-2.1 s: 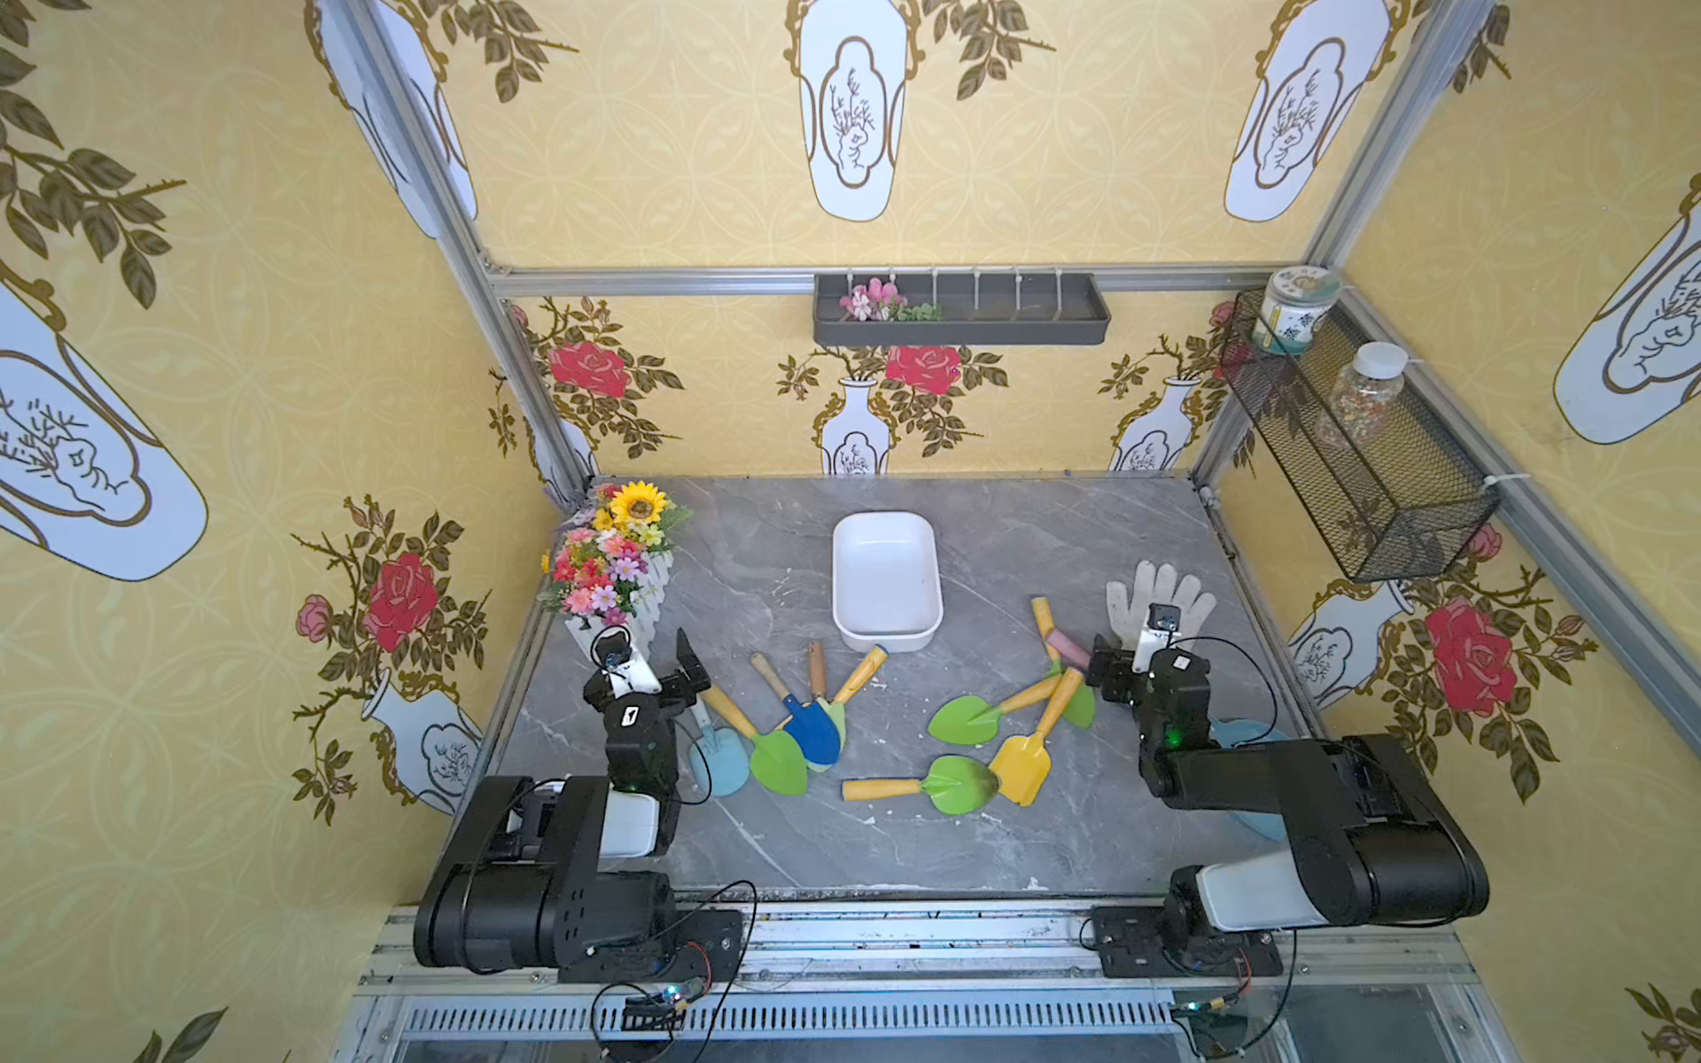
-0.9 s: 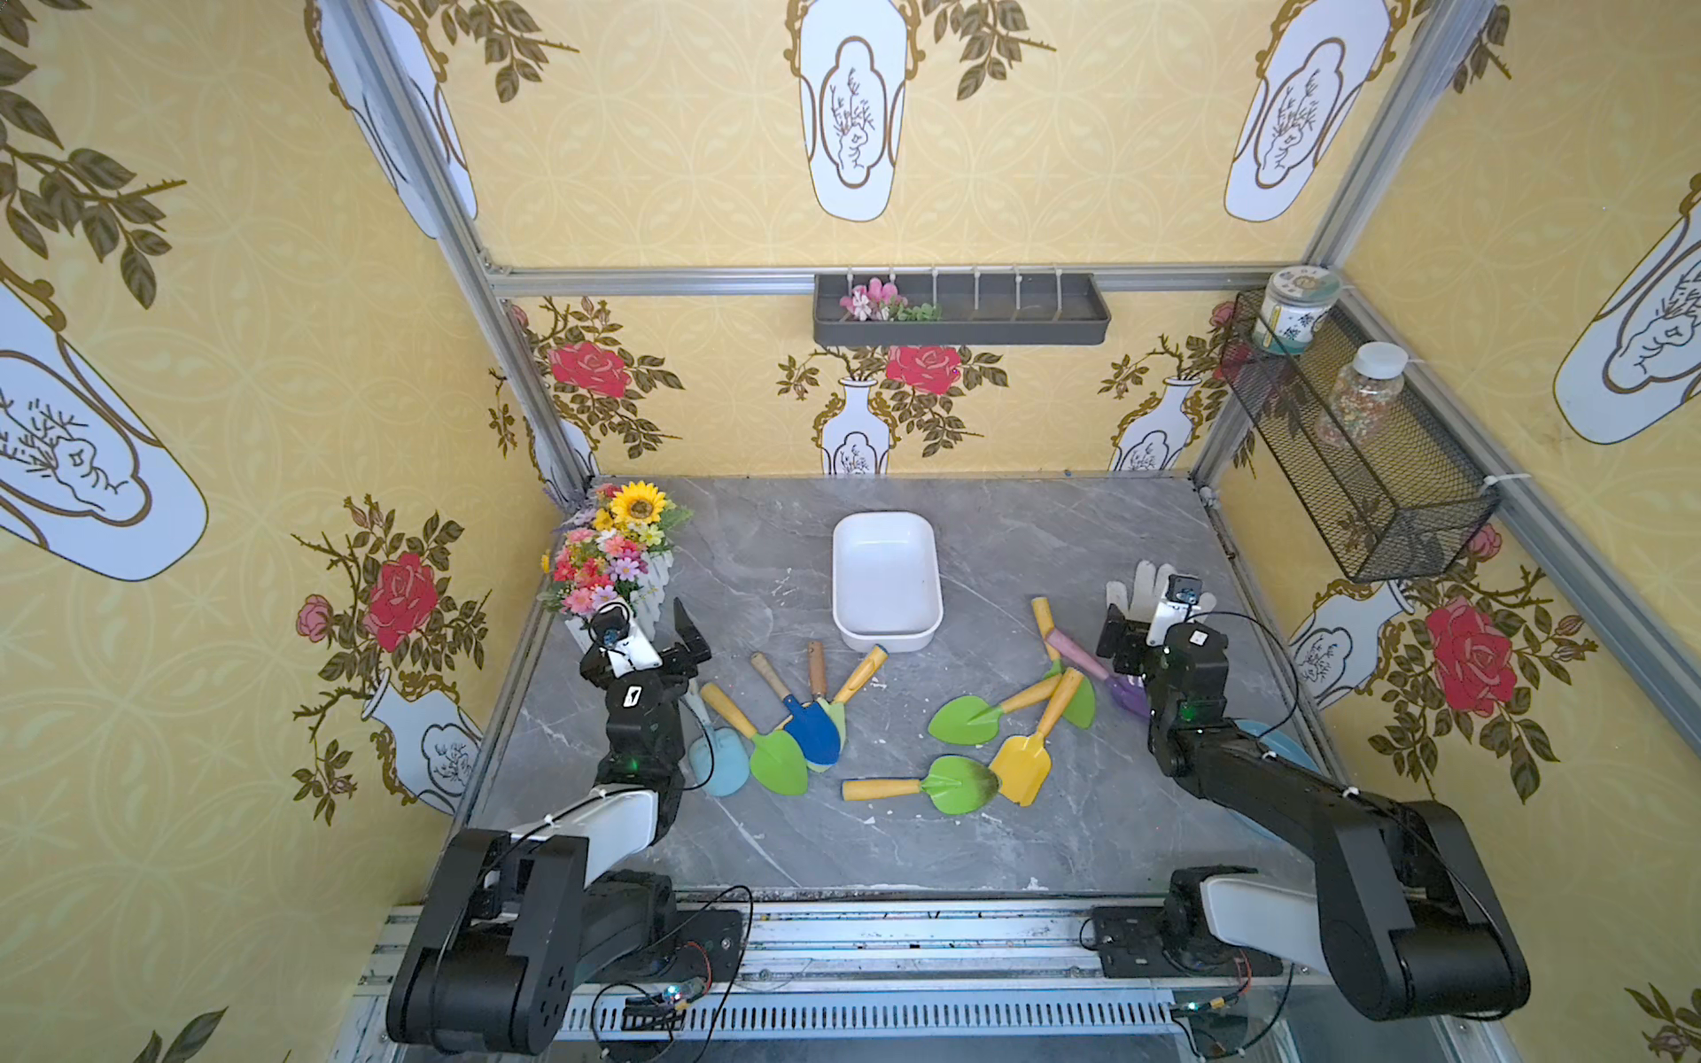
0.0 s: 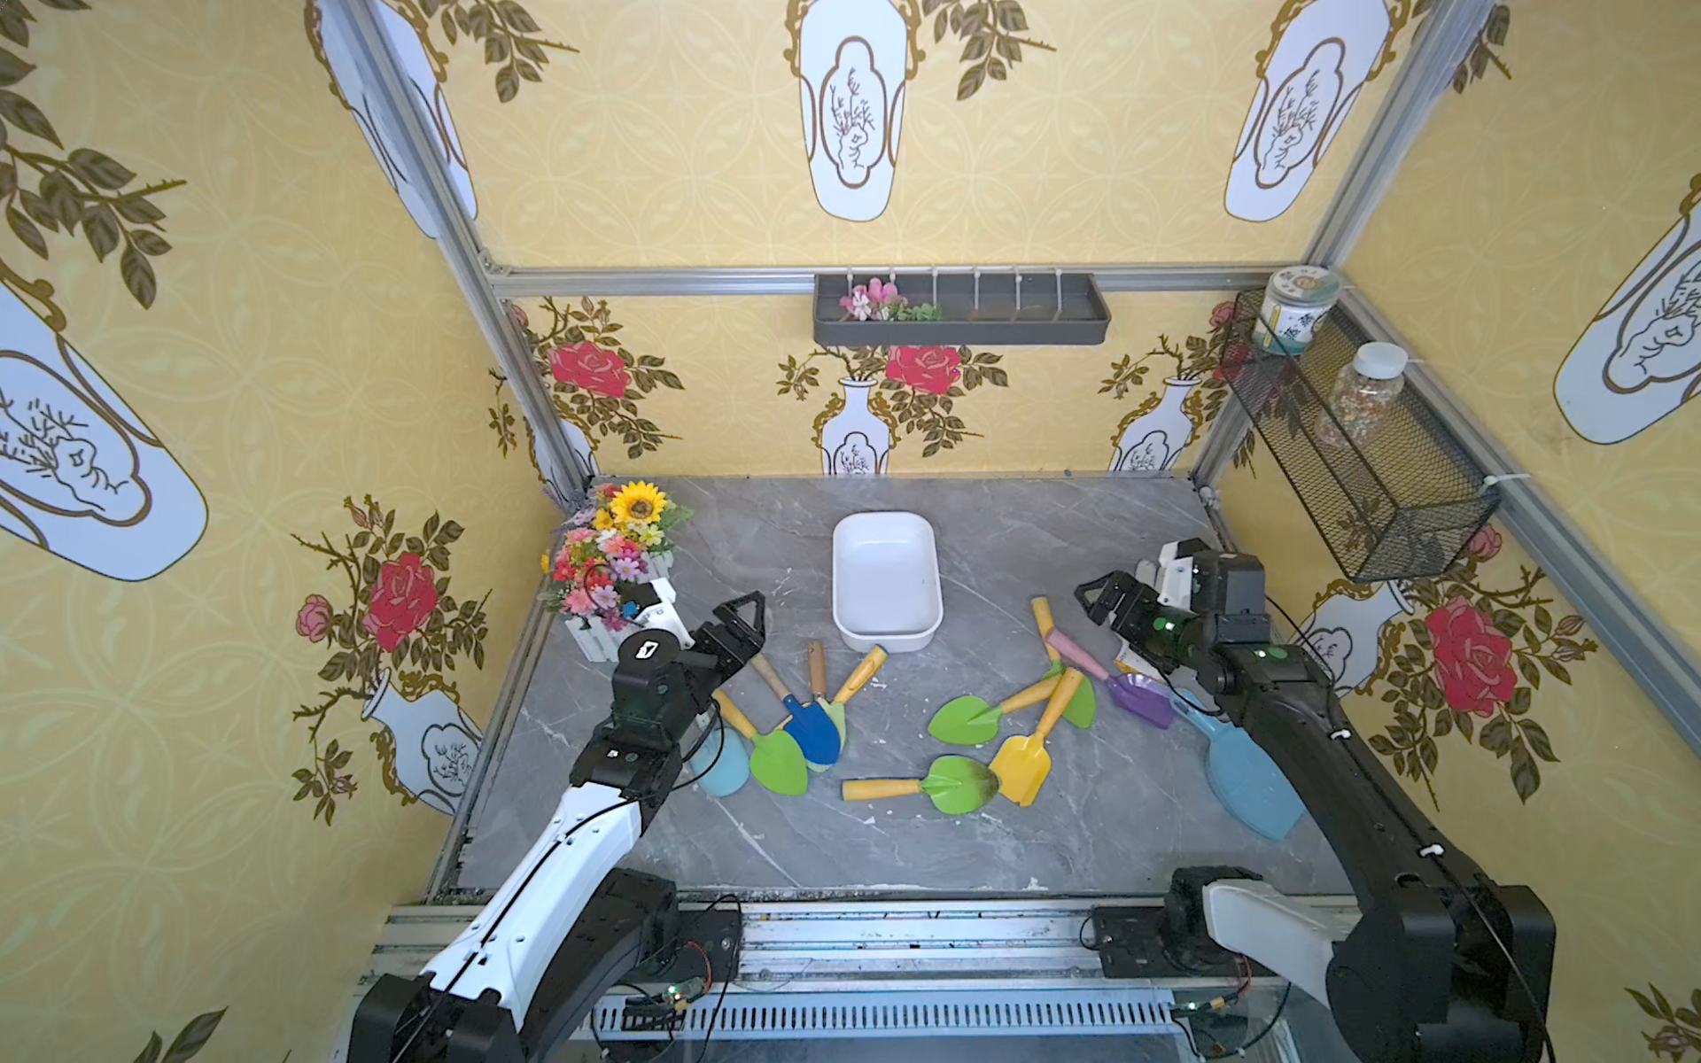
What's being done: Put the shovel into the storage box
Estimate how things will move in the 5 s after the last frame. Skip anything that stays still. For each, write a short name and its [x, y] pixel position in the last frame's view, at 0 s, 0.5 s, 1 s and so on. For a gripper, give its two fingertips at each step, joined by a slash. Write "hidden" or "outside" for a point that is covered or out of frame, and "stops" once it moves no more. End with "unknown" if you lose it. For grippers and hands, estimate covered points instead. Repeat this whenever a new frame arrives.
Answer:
white storage box: [885, 579] [885, 579] [885, 579] [885, 579] [885, 579] [885, 579] [885, 579] [888, 575] [904, 577] [927, 587] [942, 596]
yellow square shovel: [1034, 741] [1034, 741] [1034, 741] [1036, 740] [1044, 734] [1052, 728] [1054, 725] [1046, 722] [1034, 708] [1021, 687] [1004, 664]
robot's left gripper: [729, 627]/[763, 598] [836, 682]/[877, 660] [862, 688]/[904, 668] [856, 690]/[897, 670] [842, 678]/[878, 659] [807, 629]/[837, 608] [833, 602]/[859, 589] [831, 610]/[855, 599] [832, 611]/[859, 600] [874, 608]/[883, 605] [887, 618]/[893, 616]
robot's right gripper: [1077, 591]/[1122, 625] [1059, 656]/[1115, 680] [1046, 709]/[1091, 724] [1033, 717]/[1062, 727] [1038, 722]/[1051, 726] [1048, 699]/[1062, 703] [1051, 693]/[1066, 697] [1037, 692]/[1051, 696] [1029, 687]/[1043, 690] [1019, 673]/[1034, 676] [994, 623]/[1009, 625]

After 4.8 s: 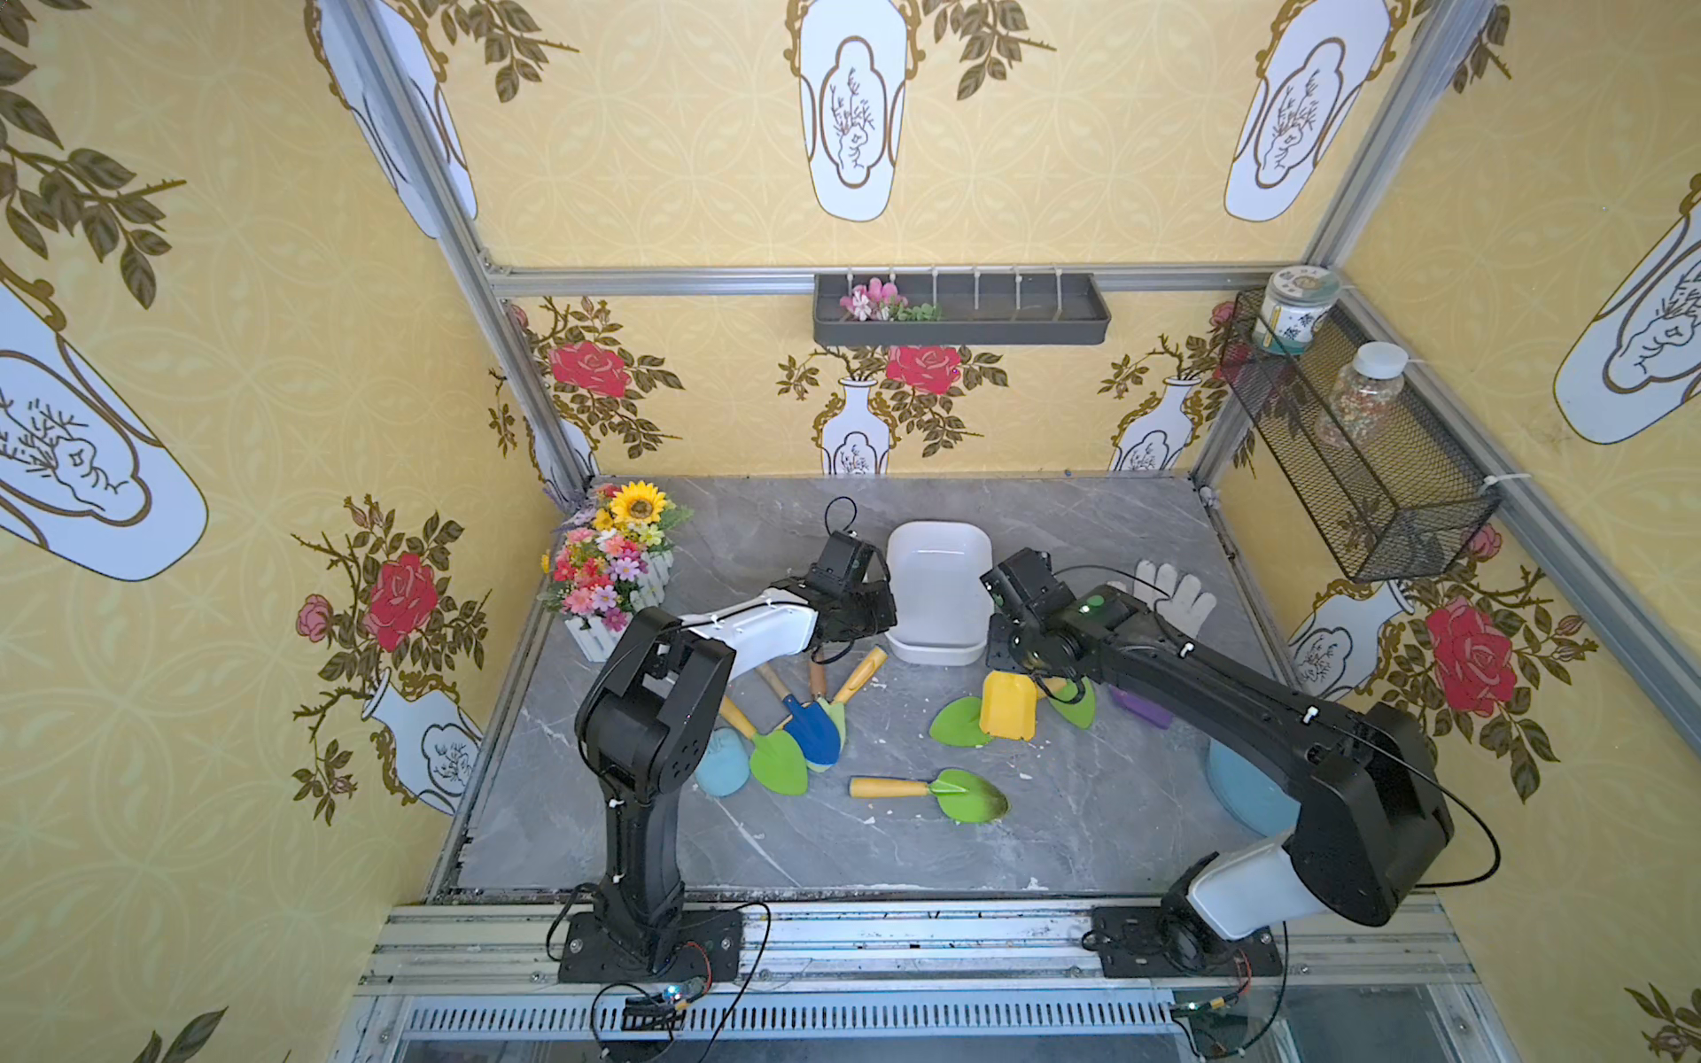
yellow square shovel: [1013, 675] [992, 648] [971, 622] stops
robot's left gripper: [885, 614]/[891, 613] [889, 629]/[898, 627] [886, 635]/[898, 631] [887, 638]/[897, 634] [884, 626]/[902, 618] [871, 635]/[900, 625] [877, 689]/[910, 683] stops
robot's right gripper: [1004, 647]/[1019, 650] [973, 588]/[987, 590] [961, 591]/[975, 592] [964, 605]/[982, 607] [956, 599]/[987, 602] [972, 626]/[1013, 629] [1006, 677]/[1049, 685] [1010, 689]/[1049, 705] [1006, 697]/[1036, 713] [1010, 701]/[1030, 712] [1015, 693]/[1028, 700]

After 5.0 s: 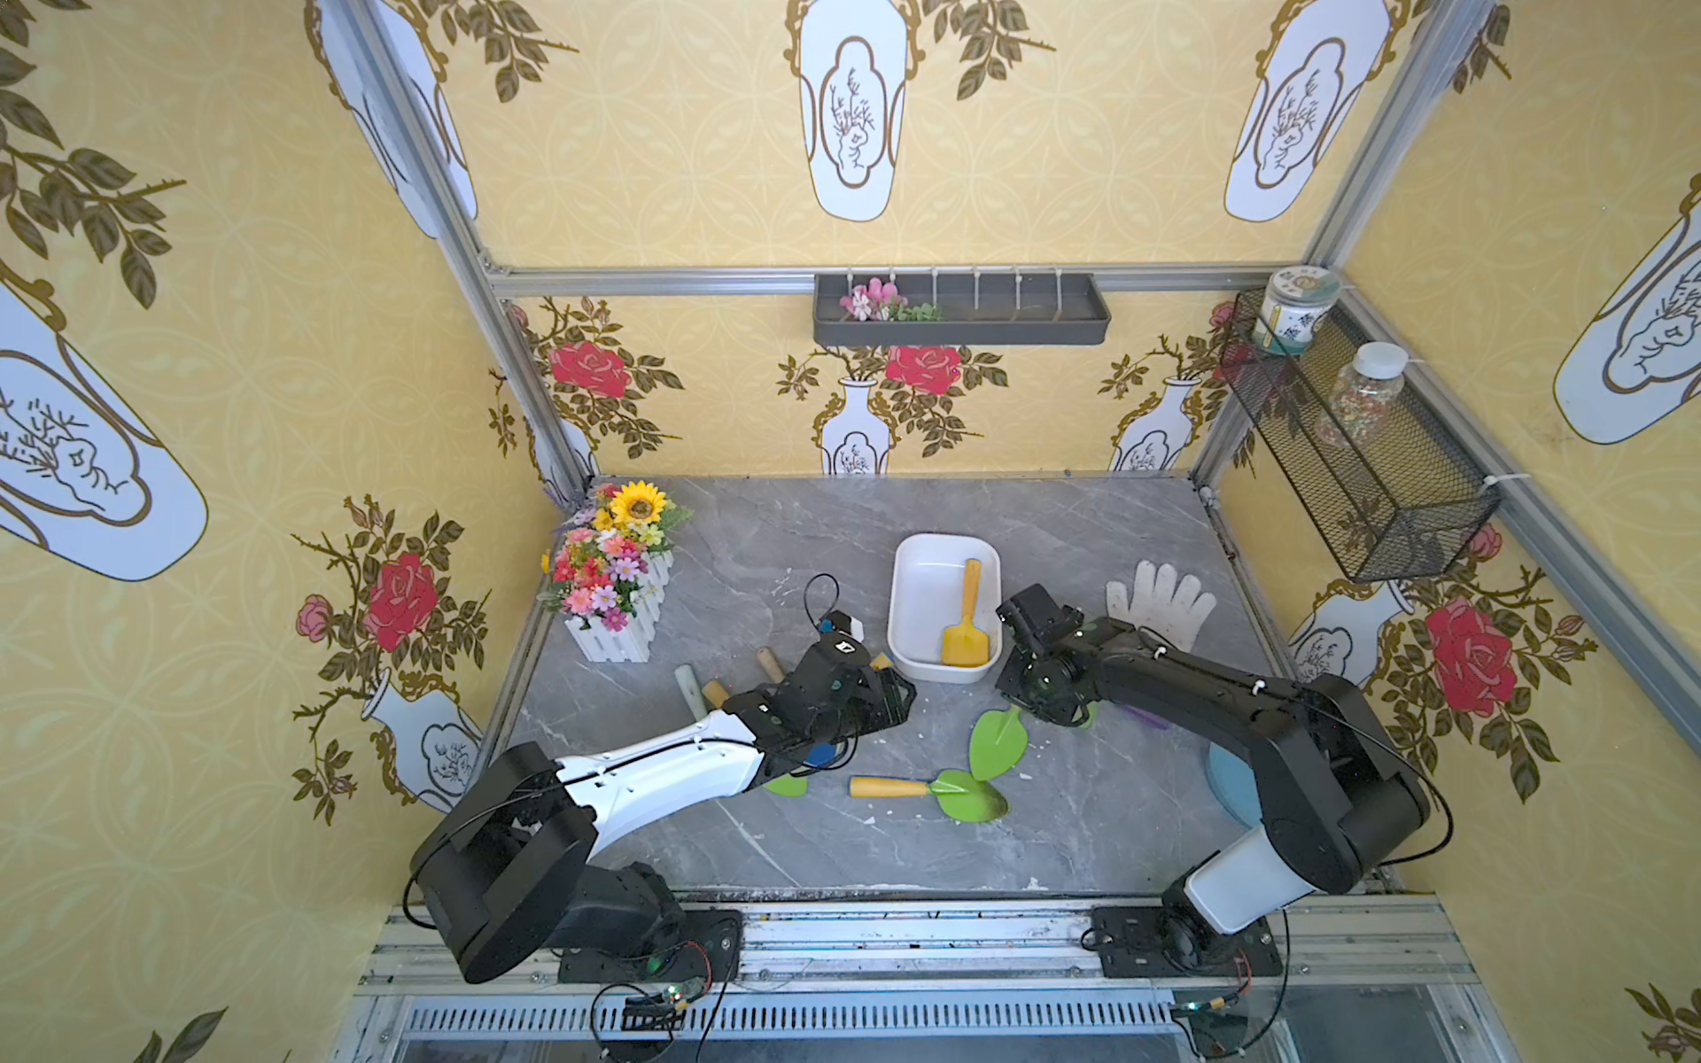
green leaf-shaped shovel with yellow handle: [1015, 718] [1033, 698] [1004, 640] [971, 599] [962, 605] [954, 610] stops
robot's left gripper: [882, 700]/[914, 690] [875, 684]/[906, 673] [867, 684]/[898, 671] [858, 696]/[888, 682] [857, 699]/[887, 685] [858, 701]/[888, 687] [859, 697]/[889, 683] [843, 694]/[873, 679] [801, 692]/[828, 671] [770, 692]/[801, 664] [771, 695]/[799, 671]
robot's right gripper: [1015, 693]/[1028, 700] [1036, 675]/[1049, 681] [1008, 616]/[1021, 620] [961, 570]/[974, 572] [949, 588]/[961, 589] [946, 594]/[958, 595] [941, 585]/[966, 588] [942, 603]/[975, 607] [936, 659]/[970, 660] [934, 708]/[969, 706] [937, 719]/[971, 719]

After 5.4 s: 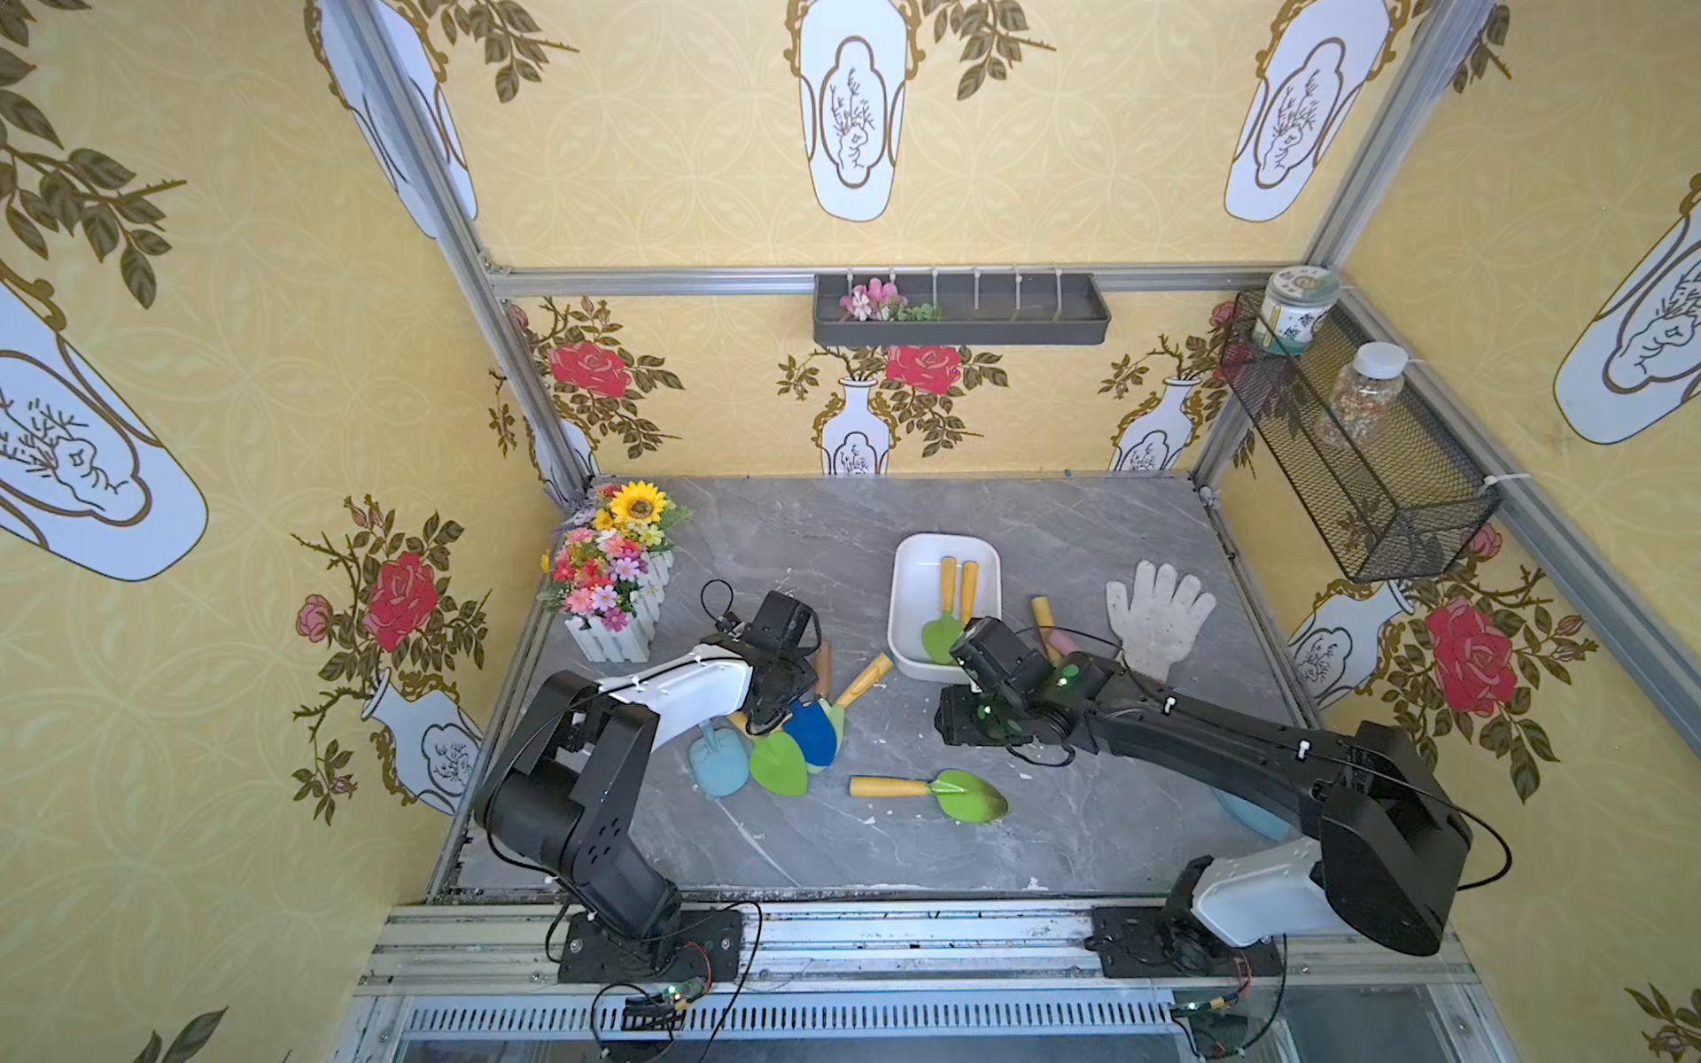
blue shovel with wooden handle: [800, 712] [800, 712] [801, 707] [803, 699] [825, 653] [877, 603] [915, 584] [925, 596] [924, 609] stops
robot's left gripper: [776, 699]/[801, 678] [781, 695]/[800, 680] [788, 689]/[797, 682] [787, 675]/[797, 667] [805, 626]/[816, 619] [882, 564]/[893, 560] [919, 551]/[930, 549] [922, 568]/[933, 567] [916, 585]/[927, 584] [913, 584]/[934, 583] [903, 576]/[926, 574]
robot's right gripper: [936, 723]/[971, 724] [939, 722]/[973, 723] [939, 721]/[974, 722] [939, 713]/[974, 714] [952, 692]/[988, 695] [982, 705]/[1018, 711] [987, 707]/[1022, 714] [989, 712]/[1025, 720] [989, 716]/[1025, 723] [988, 717]/[1024, 724] [979, 701]/[1019, 709]

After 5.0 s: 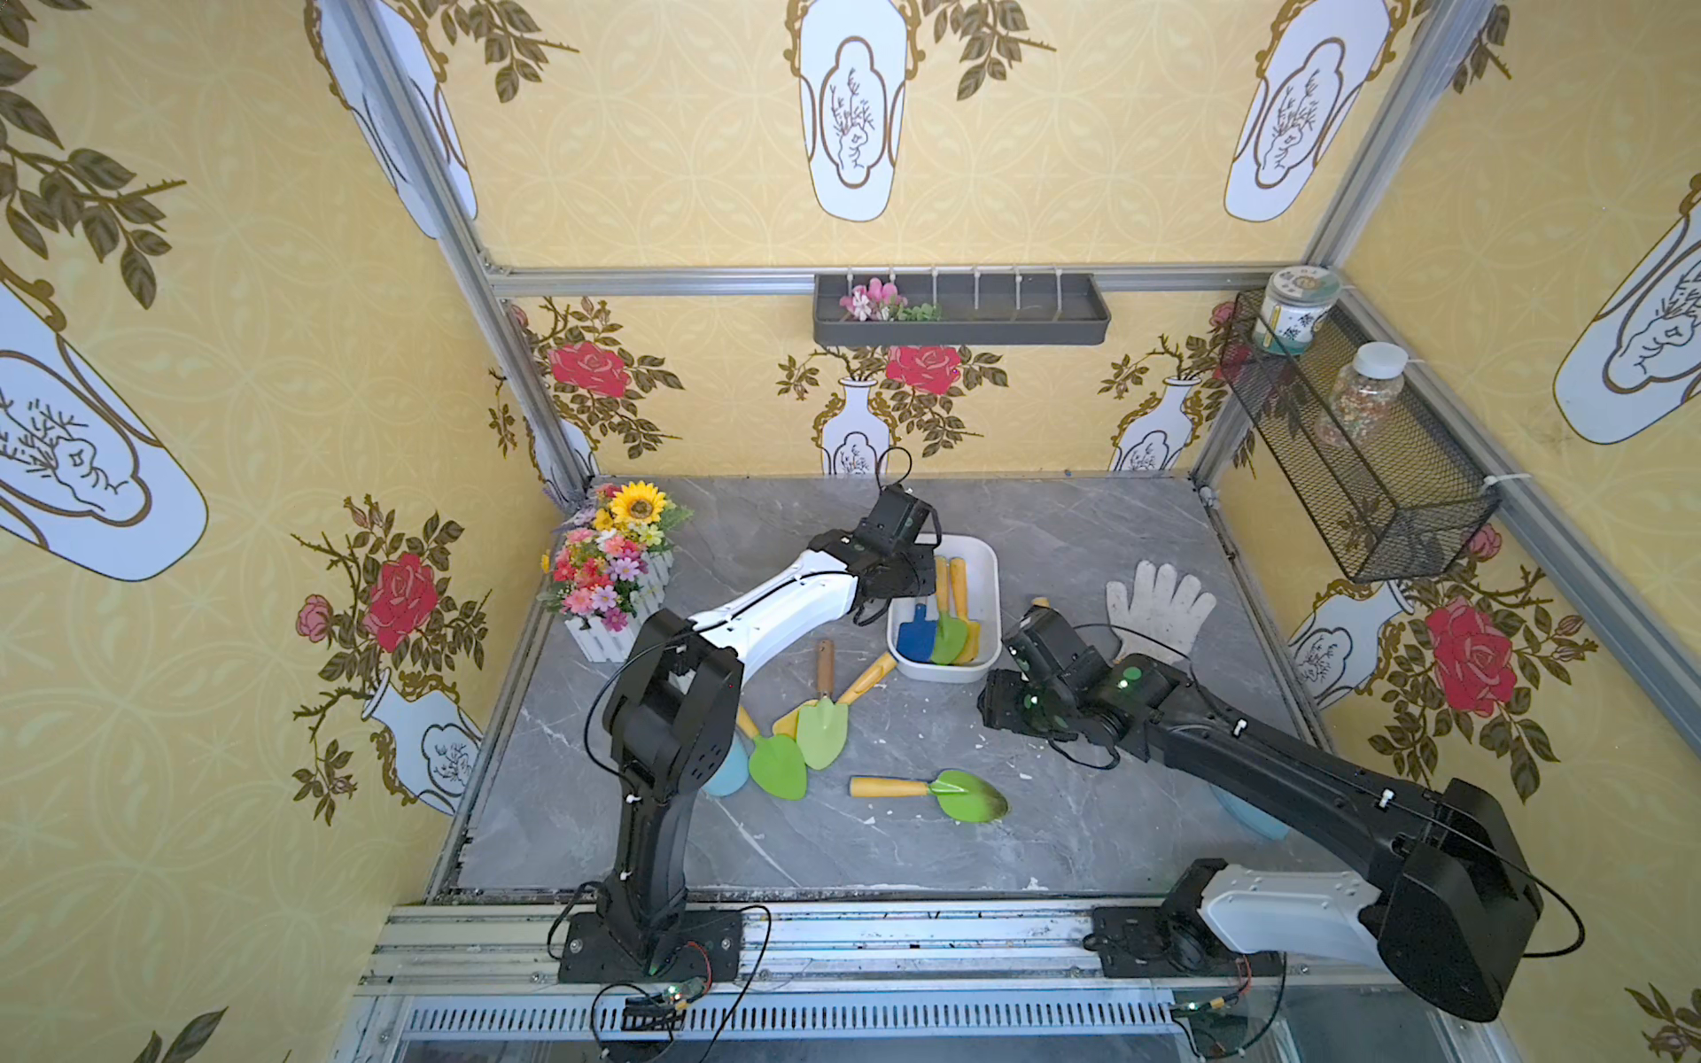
pale green shovel with brown handle: [821, 710] [821, 710] [821, 710] [821, 710] [821, 710] [824, 708] [827, 706] [828, 696] [844, 675] [870, 646] [900, 612]
robot's left gripper: [905, 575]/[928, 573] [869, 615]/[895, 611] [822, 669]/[851, 660] [808, 684]/[841, 670] [811, 692]/[839, 681] [817, 690]/[836, 683] [817, 688]/[832, 683] [817, 678]/[832, 673] [836, 651]/[852, 646] [867, 623]/[883, 619] [897, 592]/[913, 589]
robot's right gripper: [980, 702]/[1019, 710] [963, 699]/[1003, 703] [947, 710]/[986, 712] [937, 718]/[977, 719] [935, 724]/[974, 725] [936, 724]/[975, 725] [935, 722]/[975, 723] [933, 716]/[972, 717] [944, 708]/[983, 711] [970, 704]/[1009, 711] [975, 711]/[1014, 718]

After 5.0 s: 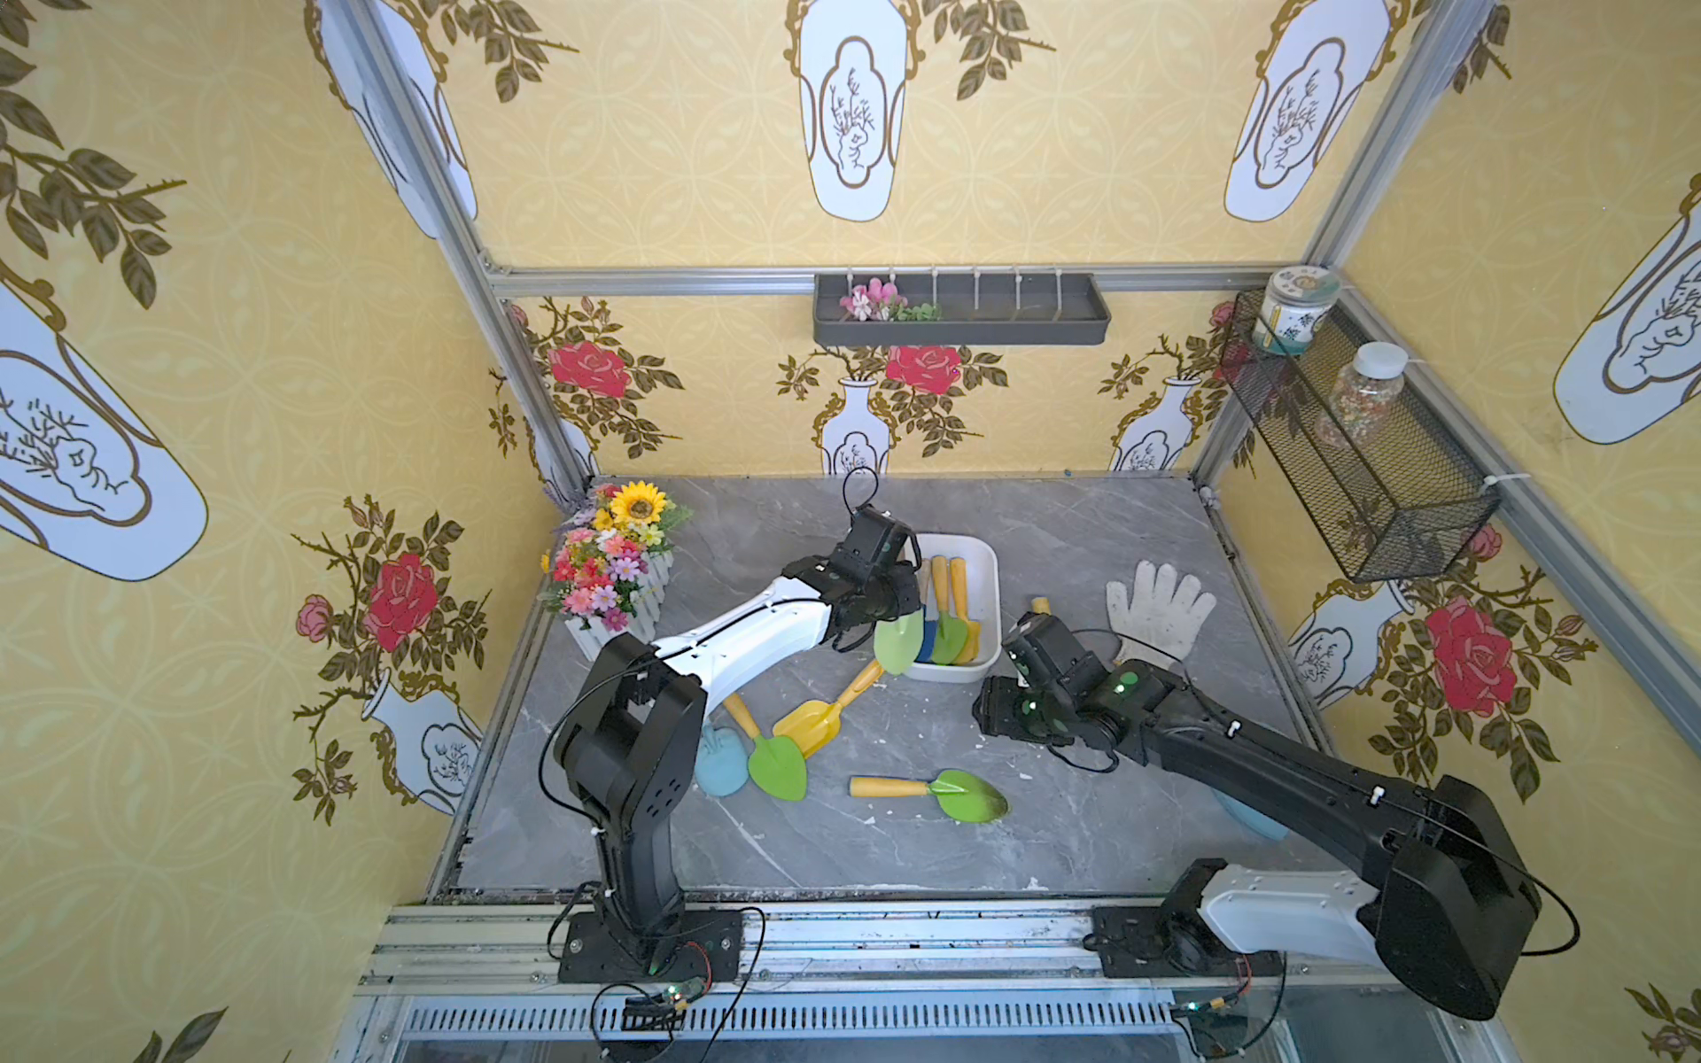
robot's left gripper: [895, 593]/[911, 590] [917, 576]/[933, 574] [918, 578]/[933, 578] [914, 587]/[932, 587] [910, 582]/[934, 581] [898, 594]/[925, 592] [876, 625]/[903, 622] [854, 660]/[882, 655] [836, 695]/[874, 689] stops

